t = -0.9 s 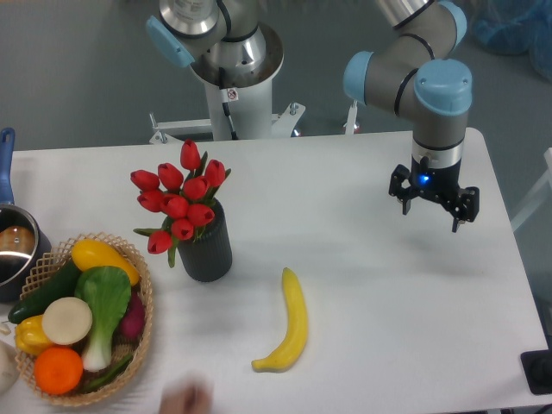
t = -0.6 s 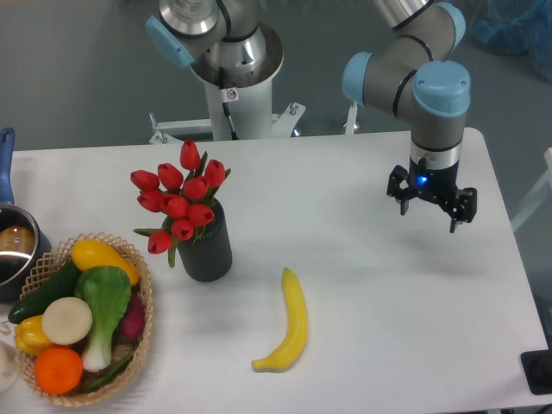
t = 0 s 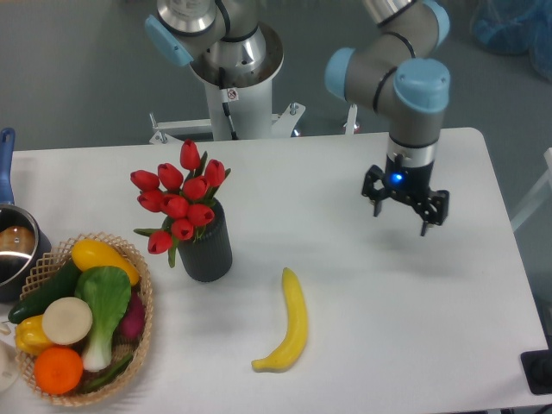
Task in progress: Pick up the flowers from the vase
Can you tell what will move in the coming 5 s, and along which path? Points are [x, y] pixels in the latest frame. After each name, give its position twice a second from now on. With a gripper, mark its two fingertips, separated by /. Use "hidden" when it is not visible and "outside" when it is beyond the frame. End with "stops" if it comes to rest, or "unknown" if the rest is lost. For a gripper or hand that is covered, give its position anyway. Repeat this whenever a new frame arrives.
red tulip bouquet: [183, 202] [183, 202] [183, 202] [183, 202] [183, 202] [175, 202] [174, 204] [178, 182] [183, 159] [212, 130] [286, 160]
gripper: [423, 232]/[380, 214] [352, 225]/[310, 205] [283, 215]/[243, 188] [245, 202]/[206, 171] [215, 218]/[181, 182] [181, 215]/[173, 205] [190, 214]/[189, 213] [179, 187]/[178, 186] [181, 173]/[180, 172] [211, 144]/[210, 142] [282, 168]/[280, 167]

